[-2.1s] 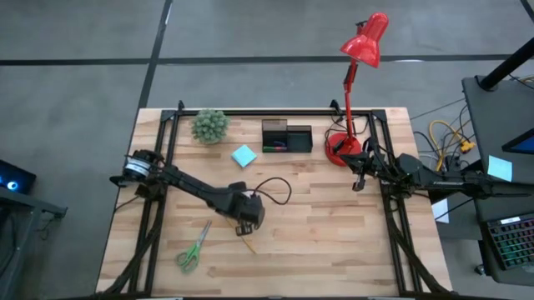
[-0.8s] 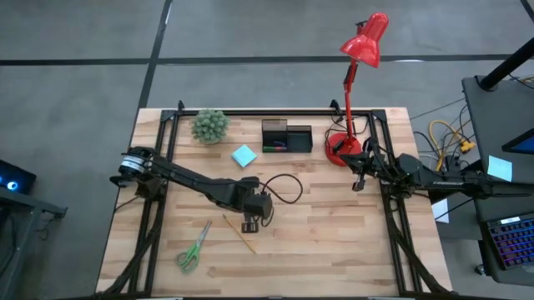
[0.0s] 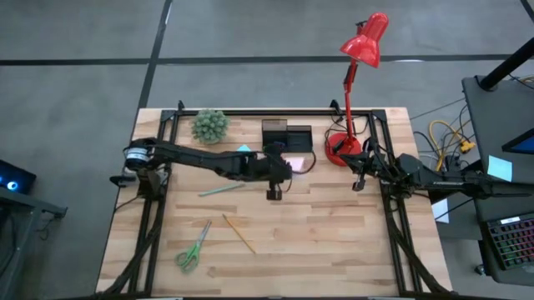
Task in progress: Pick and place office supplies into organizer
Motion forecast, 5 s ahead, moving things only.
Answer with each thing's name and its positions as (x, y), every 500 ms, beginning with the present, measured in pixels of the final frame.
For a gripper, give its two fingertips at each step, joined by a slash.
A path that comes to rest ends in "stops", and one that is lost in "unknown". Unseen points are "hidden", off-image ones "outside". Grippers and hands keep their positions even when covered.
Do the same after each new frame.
pink sticky note pad: (294, 164) (302, 142) (302, 133) (301, 133) (301, 133) (301, 133) (301, 134) (301, 134) stops
robot's left gripper: (290, 171)/(290, 171) (299, 150)/(299, 150) (301, 140)/(301, 140) (300, 138)/(300, 138) (299, 140)/(299, 140) (300, 141)/(300, 141) (300, 141)/(300, 141) (302, 144)/(302, 144) (301, 142)/(301, 142) stops

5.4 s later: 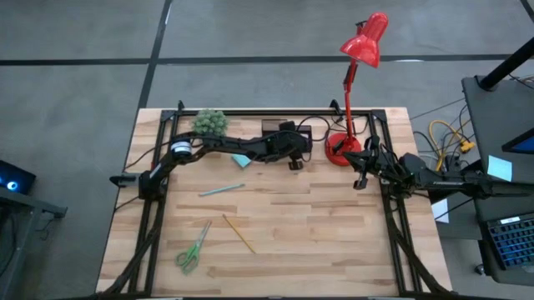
robot's left gripper: (303, 137)/(305, 145) (309, 151)/(309, 159) (298, 171)/(297, 179) (285, 177)/(282, 185) (265, 171)/(265, 180) (239, 169)/(238, 177) (242, 162)/(240, 169) (244, 156)/(241, 163) (246, 155)/(242, 161) (246, 157)/(244, 161) (247, 158)/(247, 158)

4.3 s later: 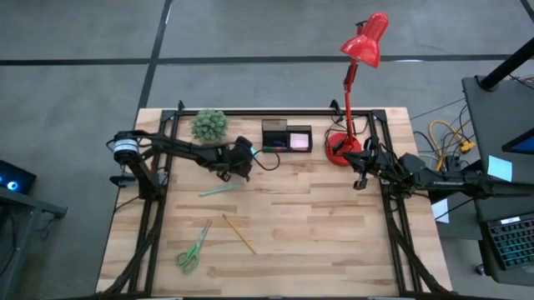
blue sticky note pad: (244, 154) (248, 151) (249, 151) (249, 151) (249, 151) (249, 150) (249, 149) (251, 148) (252, 147) (254, 145) (249, 146)

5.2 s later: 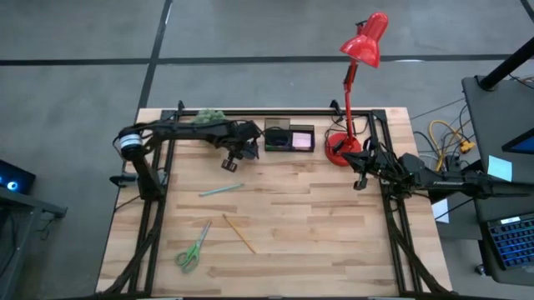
blue sticky note pad: (248, 146) hidden hidden hidden (270, 153) (282, 151) (294, 149) (300, 145) (302, 142) (304, 139) (306, 133)
robot's left gripper: (246, 152)/(246, 152) (248, 155)/(248, 155) (250, 159)/(250, 159) (259, 159)/(259, 159) (265, 158)/(265, 158) (277, 155)/(277, 155) (289, 153)/(289, 153) (294, 151)/(294, 151) (296, 147)/(296, 147) (299, 142)/(299, 142) (302, 136)/(302, 136)

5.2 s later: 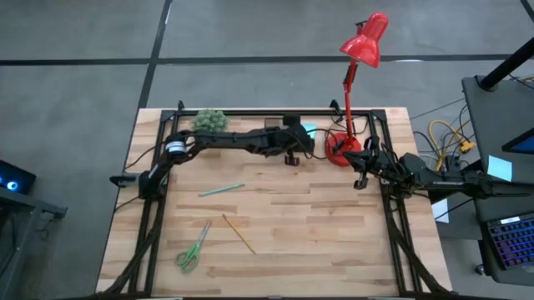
robot's left gripper: (302, 135)/(302, 135) (302, 137)/(302, 137) (301, 139)/(301, 139) (303, 137)/(303, 137) (301, 136)/(301, 136) (301, 134)/(301, 138) (303, 136)/(303, 141) (309, 149)/(309, 154) (297, 168)/(296, 173) (276, 180)/(276, 185) (267, 181)/(267, 186)

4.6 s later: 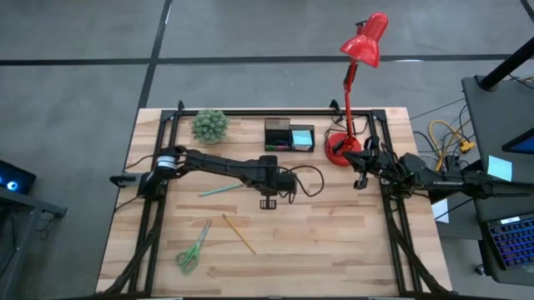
robot's left gripper: (274, 181)/(274, 185) (264, 180)/(264, 185) (248, 173)/(249, 178) (232, 183)/(233, 187) (230, 186)/(231, 191) (231, 186)/(231, 191) (231, 184)/(233, 191) (231, 185)/(233, 194) (230, 185)/(232, 193) (230, 186)/(231, 189) (229, 190)/(229, 191)

